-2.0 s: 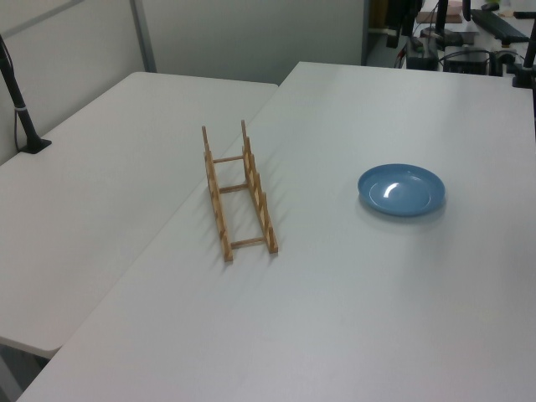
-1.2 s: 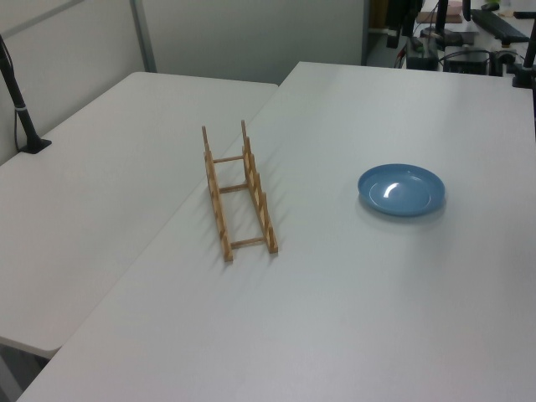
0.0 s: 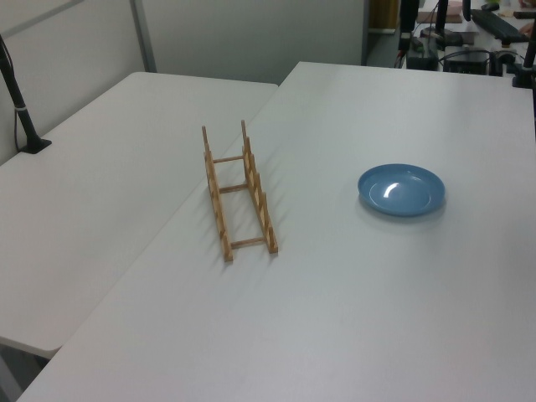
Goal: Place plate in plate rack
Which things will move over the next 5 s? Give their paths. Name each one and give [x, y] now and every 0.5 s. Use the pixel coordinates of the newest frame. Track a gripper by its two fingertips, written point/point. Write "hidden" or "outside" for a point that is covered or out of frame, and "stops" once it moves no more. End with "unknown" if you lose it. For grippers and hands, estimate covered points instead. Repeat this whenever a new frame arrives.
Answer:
blue plate: [401, 190] [401, 190] [401, 190] [401, 190] [401, 190] [401, 190] [401, 190] [402, 191] [391, 189] [383, 186] [382, 187]
gripper: [405, 38]/[404, 51] [415, 53]/[414, 65] [418, 60]/[421, 73] [412, 82]/[417, 96] [409, 112]/[414, 127] [399, 139]/[402, 154] [392, 159]/[393, 172] [390, 169]/[390, 174] [388, 169]/[388, 171] [374, 126]/[374, 126] [364, 91]/[364, 91]

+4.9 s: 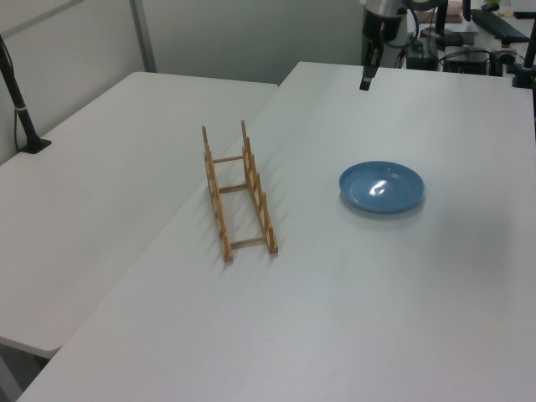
blue plate: [382, 187] [382, 187] [382, 187] [382, 187] [383, 187] [385, 186] [384, 184] [374, 174] [357, 137] [326, 85] [292, 70]
gripper: [364, 90]/[364, 90] [372, 106]/[372, 109] [386, 125]/[387, 139] [388, 150]/[389, 164] [387, 161]/[388, 172] [386, 166]/[386, 168] [385, 164]/[385, 166] [378, 146]/[378, 147] [363, 109]/[363, 110] [340, 50]/[339, 51] [312, 22]/[311, 24]

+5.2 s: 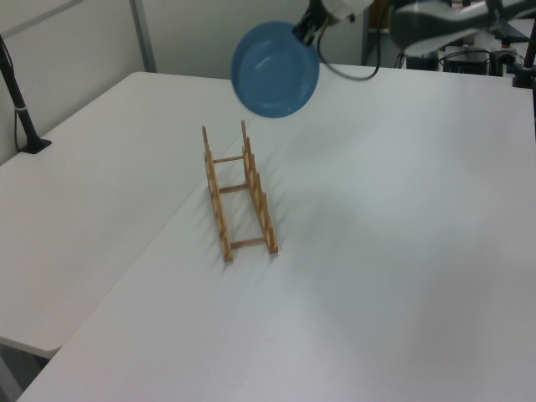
blue plate: [275, 70] [241, 80] [223, 90] [218, 108] [221, 121] [225, 134] [229, 146] stops
gripper: [295, 34]/[294, 36] [270, 46]/[269, 48] [257, 64]/[255, 66] [254, 79]/[252, 80] [255, 95]/[254, 96] [258, 103]/[256, 105] [267, 95]/[252, 113] [281, 76]/[251, 98] [322, 57]/[286, 69] [395, 45]/[360, 58] [442, 30]/[409, 40]

